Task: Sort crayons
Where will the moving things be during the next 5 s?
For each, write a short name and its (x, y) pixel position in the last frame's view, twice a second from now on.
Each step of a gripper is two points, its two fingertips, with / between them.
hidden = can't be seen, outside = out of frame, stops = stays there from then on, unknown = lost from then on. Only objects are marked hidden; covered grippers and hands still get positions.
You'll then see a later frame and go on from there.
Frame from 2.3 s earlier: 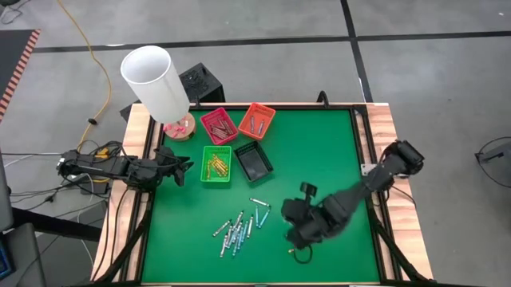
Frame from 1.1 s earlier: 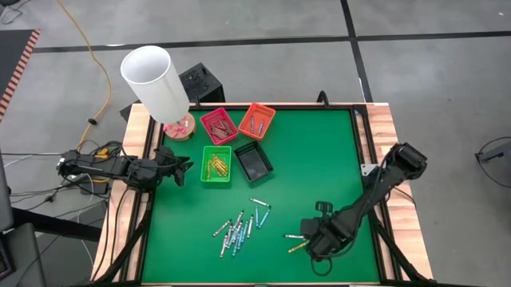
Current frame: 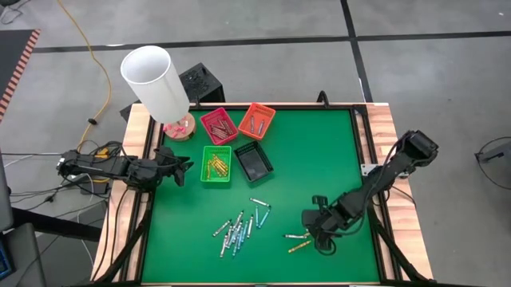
orange crayon: (314, 230) (314, 230) hidden hidden hidden hidden hidden (240, 177) (228, 169) (217, 166) (217, 163)
robot's right gripper: (309, 230)/(309, 227) (311, 235)/(310, 226) (313, 236)/(312, 227) (313, 234)/(312, 226) (314, 226)/(314, 225) (303, 223)/(303, 223) (269, 203)/(269, 203) (240, 175)/(240, 175) (223, 168)/(223, 168) (213, 165)/(213, 165) (215, 156)/(215, 156)

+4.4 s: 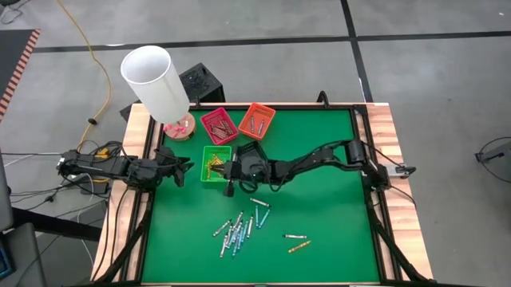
robot's right gripper: (212, 166)/(212, 166) (215, 157)/(215, 157) (216, 153)/(216, 153) (215, 154)/(215, 154) (216, 154)/(217, 152) (213, 153)/(214, 150) (235, 176)/(236, 172) (271, 220)/(271, 216) (293, 239)/(293, 235) (294, 232)/(295, 228) (294, 230)/(294, 227)

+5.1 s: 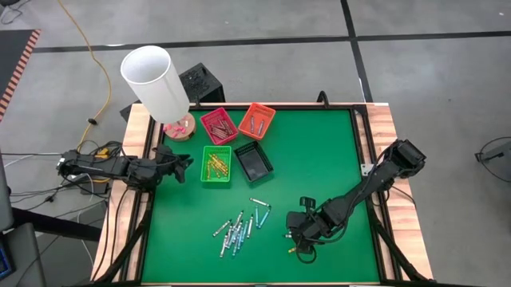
robot's left gripper: (191, 156)/(194, 159) (198, 160)/(198, 166) (199, 169)/(198, 174) (199, 166)/(198, 173) (196, 167)/(196, 173) (195, 163)/(196, 170) stops
robot's right gripper: (293, 230)/(294, 226) (293, 229)/(293, 225) (291, 226)/(291, 222) (290, 225)/(291, 222) (289, 226)/(290, 222) (289, 228)/(289, 224) (289, 233)/(290, 224) (290, 244)/(291, 235) (292, 238)/(292, 231) (291, 231)/(291, 231) (279, 224)/(279, 224)

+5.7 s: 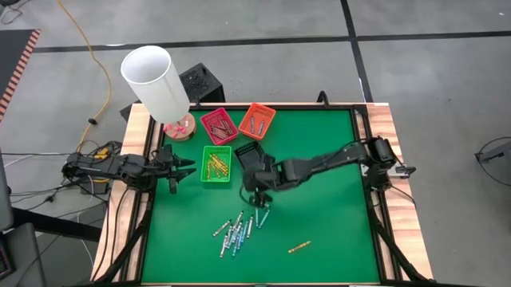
robot's right gripper: (250, 180)/(250, 180) (248, 151)/(248, 151) (251, 156)/(251, 156) (251, 155)/(251, 155) (250, 159)/(251, 159) (245, 162)/(248, 158) (266, 208)/(266, 202) (289, 252)/(288, 245) (293, 254)/(291, 247) stops

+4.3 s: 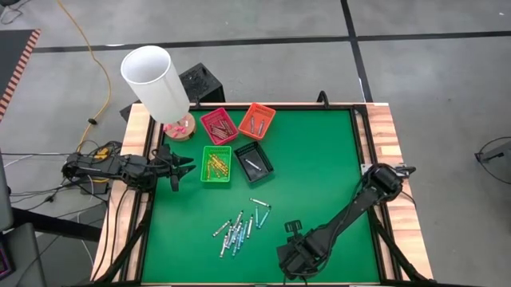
orange crayon: hidden hidden hidden hidden hidden (216, 191) (214, 179) (209, 160) (215, 159) stops
robot's right gripper: (293, 254)/(292, 247) (294, 254)/(293, 248) (292, 248)/(292, 248) (288, 239)/(288, 239) (264, 221)/(264, 221) (226, 203)/(226, 203) (208, 172)/(208, 172) (207, 160)/(207, 160) (212, 155)/(212, 155) (218, 155)/(218, 155) (217, 156)/(217, 155)

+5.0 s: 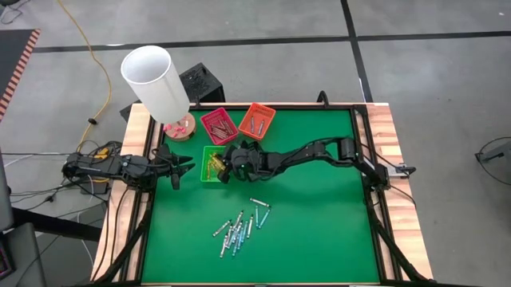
robot's right gripper: (217, 156)/(217, 155) (217, 158)/(217, 158) (217, 160)/(219, 157) (209, 158)/(211, 154) (212, 166)/(214, 161) (239, 208)/(239, 203) (270, 219)/(272, 214) (261, 208)/(262, 204) (259, 213)/(259, 208) (261, 206)/(262, 201) (259, 202)/(260, 197)

